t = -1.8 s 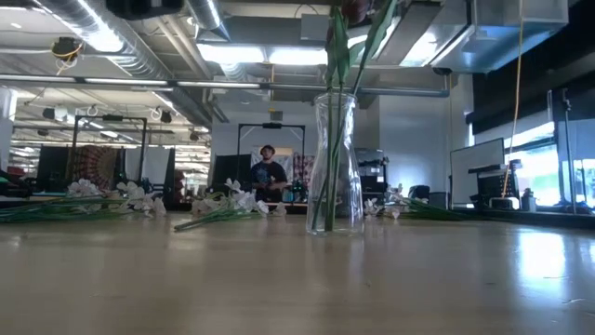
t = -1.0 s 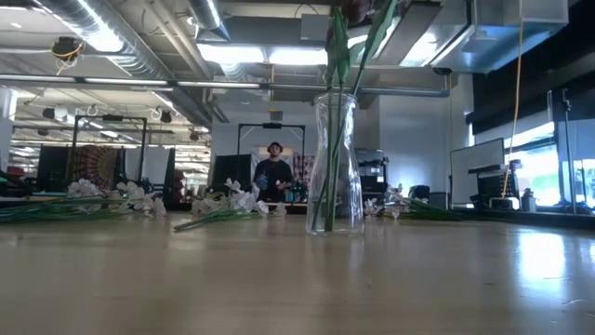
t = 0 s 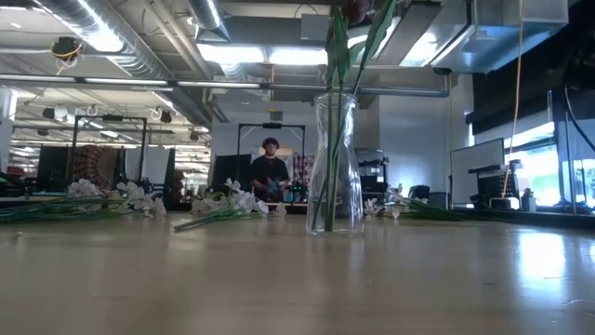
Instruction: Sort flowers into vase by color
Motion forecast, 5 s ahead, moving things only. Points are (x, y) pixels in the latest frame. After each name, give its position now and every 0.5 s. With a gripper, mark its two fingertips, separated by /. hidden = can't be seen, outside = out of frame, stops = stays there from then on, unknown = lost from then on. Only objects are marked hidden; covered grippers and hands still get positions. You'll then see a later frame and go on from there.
robot's left gripper: outside outside outside outside outside outside (272, 45)/(265, 9) (273, 70)/(272, 36) (269, 111)/(276, 87) (227, 161)/(244, 151) (224, 210)/(245, 204)

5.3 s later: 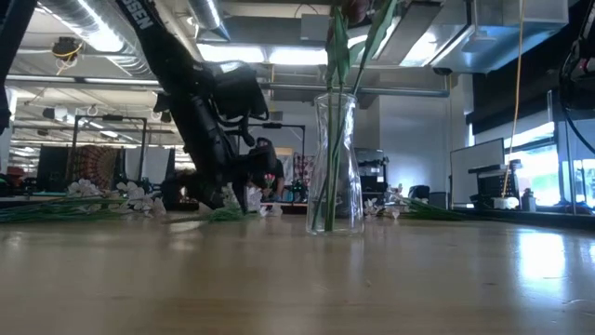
white flower bunch with green stems: (229, 206) (241, 147) hidden hidden hidden hidden hidden hidden hidden hidden hidden
robot's left gripper: (226, 221)/(244, 217) (250, 175)/(251, 174) (239, 38)/(239, 37) outside outside outside stops

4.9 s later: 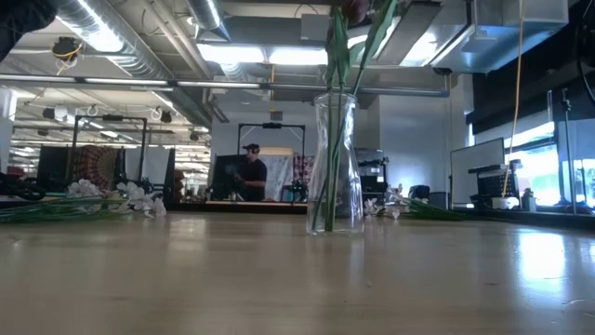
robot's left gripper: outside outside outside outside outside outside outside (102, 33)/(101, 13) (125, 66)/(134, 56) (132, 104)/(147, 100) (115, 115)/(133, 112)

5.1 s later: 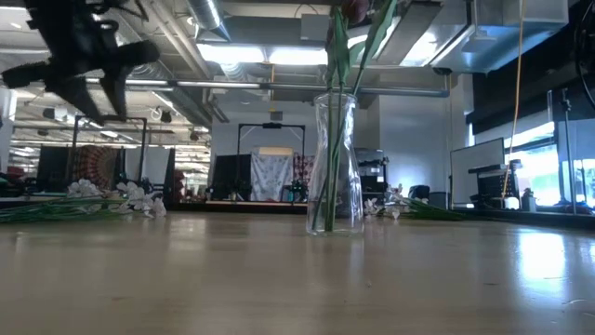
white flower bunch with green stems: (89, 204) (89, 204) (88, 204) (86, 204) (92, 187) (95, 83) hidden hidden hidden hidden hidden
robot's left gripper: (105, 123)/(124, 120) (60, 153)/(85, 151) (49, 185)/(75, 188) (18, 221)/(44, 224) (61, 210)/(62, 210) (173, 66)/(173, 66) outside outside stops

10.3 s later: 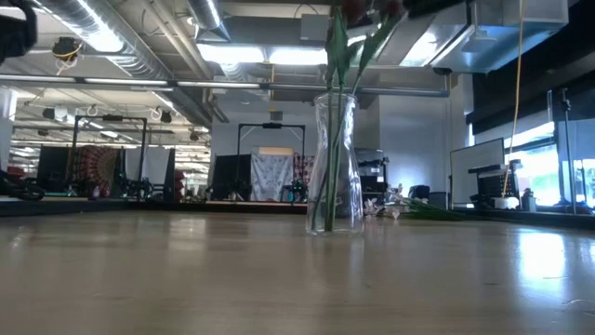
white flower bunch with green stems: (411, 207) (411, 207) (411, 207) (411, 208) (411, 209) (409, 178) (405, 100) (401, 22) hidden (301, 22) (297, 22)
robot's left gripper: outside outside (180, 24)/(186, 18) (177, 45)/(183, 40) (174, 46)/(181, 42) (179, 33)/(184, 27) outside outside outside outside outside
robot's right gripper: outside/(410, 10) (411, 78)/(419, 80) (428, 118)/(436, 118) (424, 185)/(434, 181) (424, 215)/(437, 210) (429, 226)/(437, 224) (410, 186)/(411, 186) (360, 39)/(360, 39) outside outside outside

